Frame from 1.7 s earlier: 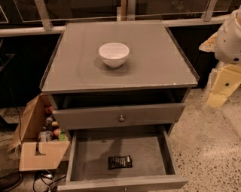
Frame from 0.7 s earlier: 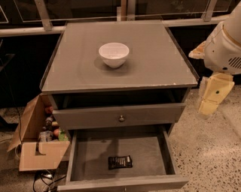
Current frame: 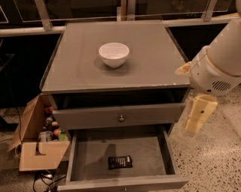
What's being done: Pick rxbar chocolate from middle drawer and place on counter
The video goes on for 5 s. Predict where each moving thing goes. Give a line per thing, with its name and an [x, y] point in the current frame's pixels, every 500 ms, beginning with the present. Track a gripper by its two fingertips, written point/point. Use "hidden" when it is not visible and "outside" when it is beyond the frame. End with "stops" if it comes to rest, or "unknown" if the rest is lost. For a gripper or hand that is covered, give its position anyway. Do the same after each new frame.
robot gripper with yellow fingers: [189, 135]/[176, 72] [182, 141]/[169, 80] [174, 147]/[163, 88] [162, 159]/[154, 102] [158, 161]/[150, 105] [152, 164]/[146, 109] [147, 167]/[142, 114] [144, 170]/[140, 121] [142, 171]/[140, 124] [141, 171]/[140, 126] [139, 171]/[140, 128]

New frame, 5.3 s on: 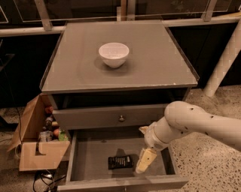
robot gripper with yellow fingers: [139, 172]/[139, 129] [134, 172]/[136, 133] [130, 172]/[133, 133] [128, 174]/[131, 136] [127, 176]/[129, 138] [124, 175]/[127, 138] [123, 172]/[126, 138] [123, 173]/[126, 139] [122, 175]/[127, 141] [121, 173]/[125, 140] [121, 176]/[125, 144]

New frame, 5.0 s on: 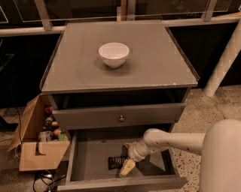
black rxbar chocolate bar: [120, 162] [120, 162] [120, 162] [119, 162] [119, 164] [119, 165] [118, 166] [119, 166] [118, 165] [123, 160] [126, 157]
robot gripper with yellow fingers: [121, 176]/[125, 144] [120, 173]/[122, 148] [119, 166]/[120, 152] [119, 164]/[119, 155] [118, 164]/[119, 157] [119, 164]/[119, 158] [119, 162]/[119, 159] [119, 161]/[119, 159] [119, 161]/[118, 159] [123, 156]/[123, 154] [126, 152]/[125, 150]

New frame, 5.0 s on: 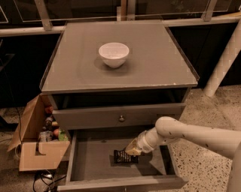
black rxbar chocolate bar: [126, 157] [130, 155] [133, 153] [134, 150] [134, 145] [134, 143] [134, 141] [139, 133] [142, 129] [145, 121] [147, 113]
robot gripper with yellow fingers: [126, 152]/[125, 150] [130, 151]/[129, 149] [132, 149]/[132, 146] [133, 145]/[133, 143] [133, 141]/[133, 139] [133, 139]/[133, 137] [133, 137]/[133, 134] [138, 129]/[138, 126] [141, 125]/[140, 122] [144, 117]/[143, 113] [146, 109]/[146, 105]

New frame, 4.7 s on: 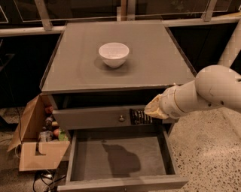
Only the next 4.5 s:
black rxbar chocolate bar: [146, 117] [148, 111] [150, 102] [152, 93] [156, 85] [159, 75] [158, 65] [156, 60] [158, 61] [160, 62]
robot gripper with yellow fingers: [145, 113]/[145, 109] [146, 106]/[146, 103] [148, 98]/[148, 94] [151, 89]/[150, 85] [155, 80]/[155, 76] [158, 69]/[158, 66] [157, 58]/[156, 55] [155, 53]/[155, 50] [157, 54]/[157, 51] [159, 55]/[159, 52]

